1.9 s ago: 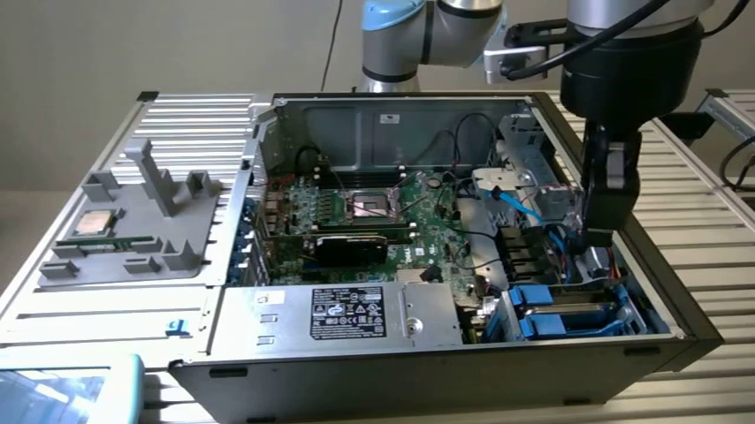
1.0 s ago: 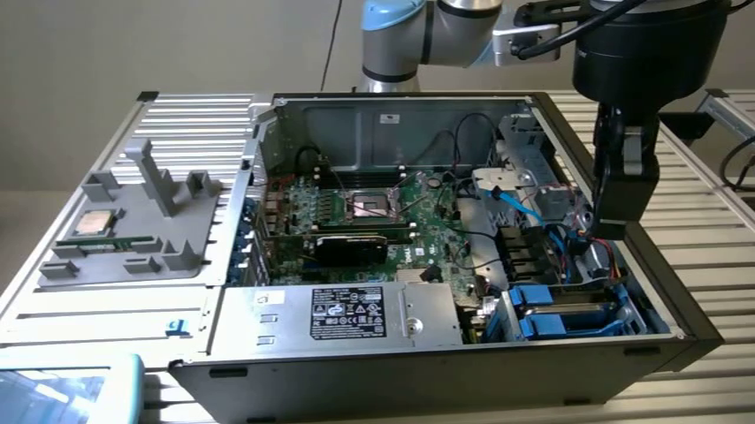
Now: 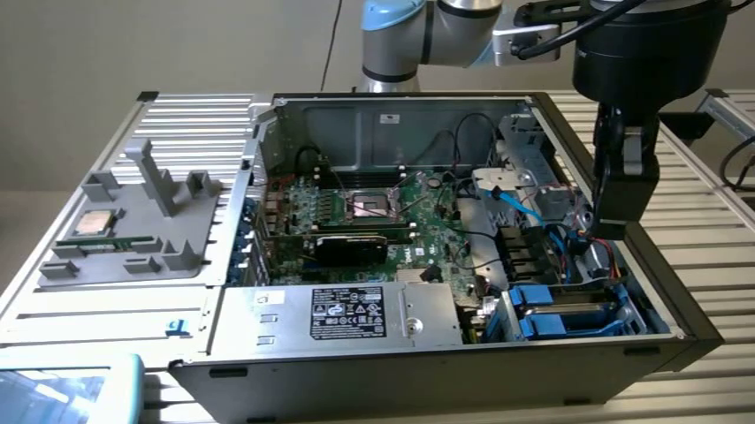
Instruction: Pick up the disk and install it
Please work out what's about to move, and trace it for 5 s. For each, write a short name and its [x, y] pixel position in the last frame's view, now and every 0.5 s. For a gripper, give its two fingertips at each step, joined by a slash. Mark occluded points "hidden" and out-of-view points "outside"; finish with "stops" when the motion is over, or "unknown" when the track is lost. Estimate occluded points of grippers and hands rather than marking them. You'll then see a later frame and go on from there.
gripper: [606, 200]/[608, 233] [606, 204]/[607, 238] [603, 211]/[603, 247] [595, 213]/[596, 250] [593, 211]/[595, 248] [599, 210]/[603, 247] [600, 209]/[607, 246] [595, 207]/[606, 244] [592, 210]/[604, 247] [590, 216]/[603, 254] [591, 221]/[605, 260]

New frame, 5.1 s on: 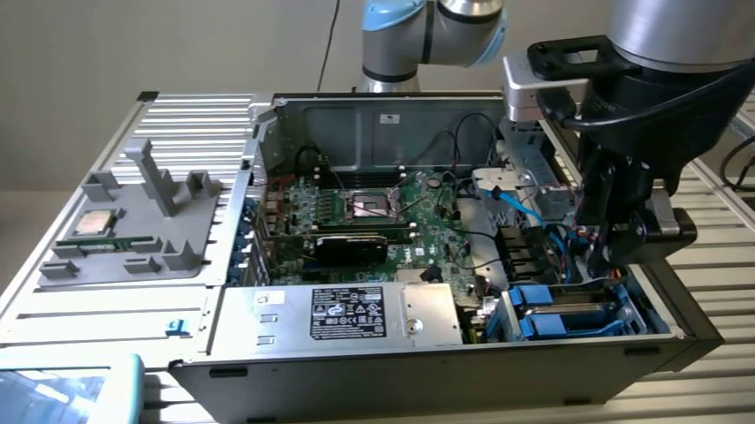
gripper: [591, 222]/[605, 261] [591, 229]/[606, 268] [592, 239]/[603, 271] [590, 246]/[600, 279] [590, 254]/[600, 288] [597, 258]/[608, 292] [597, 259]/[610, 292] [596, 261]/[610, 294] stops

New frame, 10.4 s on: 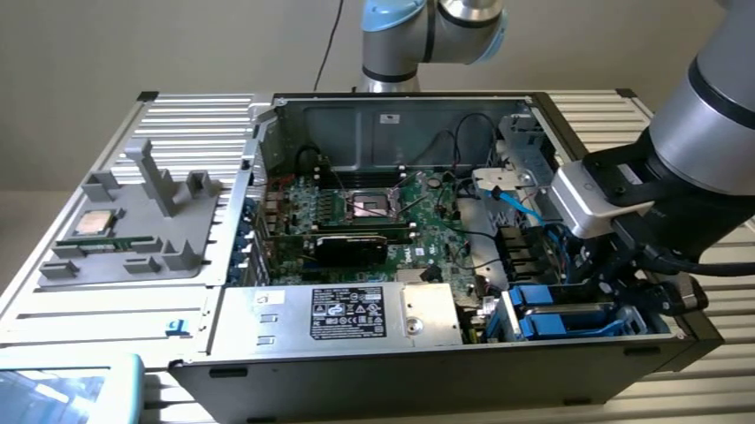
gripper: [587, 273]/[596, 287] [589, 277]/[593, 283] [590, 272]/[595, 278] [591, 268]/[595, 275] [590, 267]/[595, 273] [586, 263]/[590, 269] stops

